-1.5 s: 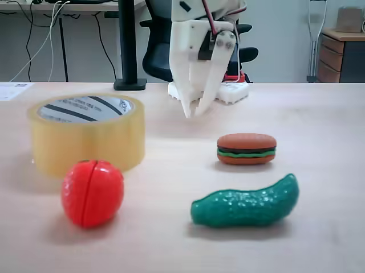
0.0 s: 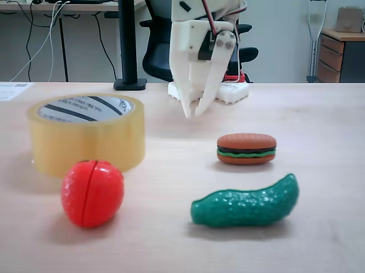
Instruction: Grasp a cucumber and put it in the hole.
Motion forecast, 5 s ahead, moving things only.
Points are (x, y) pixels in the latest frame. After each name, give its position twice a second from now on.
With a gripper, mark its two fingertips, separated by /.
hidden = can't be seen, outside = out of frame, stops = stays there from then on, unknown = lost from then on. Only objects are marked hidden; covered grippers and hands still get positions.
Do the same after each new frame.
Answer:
white robot gripper: (188, 118)/(196, 115) (188, 118)/(196, 115) (188, 118)/(196, 115) (188, 118)/(196, 115) (188, 118)/(196, 115) (188, 118)/(196, 115) (185, 91)/(201, 91) (174, 62)/(216, 77) (159, 33)/(237, 69) (166, 76)/(232, 107) (179, 138)/(221, 156)

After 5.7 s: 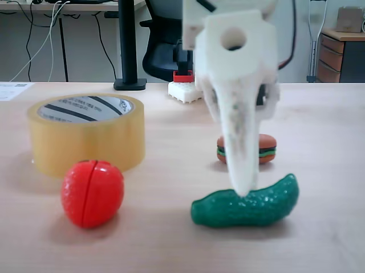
green toy cucumber: (247, 205) (249, 207) (250, 208) (250, 206) (251, 204) (246, 199) (235, 189) (204, 149) (147, 73) (89, 27) (61, 23)
white robot gripper: (243, 196)/(250, 194) (250, 206)/(256, 200) (251, 208)/(256, 202) (250, 210)/(254, 201) (248, 210)/(252, 200) (240, 206)/(247, 195) (228, 196)/(239, 186) (191, 156)/(212, 152) (126, 82)/(162, 89) (71, 34)/(111, 46) (54, 25)/(84, 37)

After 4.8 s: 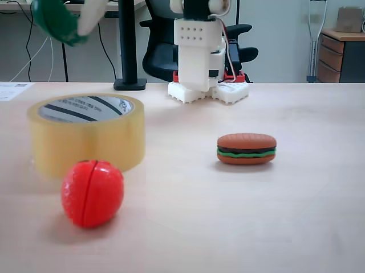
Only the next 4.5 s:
green toy cucumber: (58, 21) (65, 42) (77, 114) (88, 135) stops
white robot gripper: (47, 24)/(82, 35) (58, 27)/(90, 39) (55, 30)/(116, 37) (54, 22)/(151, 18) outside (141, 49)/(206, 54) (167, 80)/(212, 85) (178, 104)/(186, 104) (178, 111)/(186, 110) (178, 111)/(186, 110)

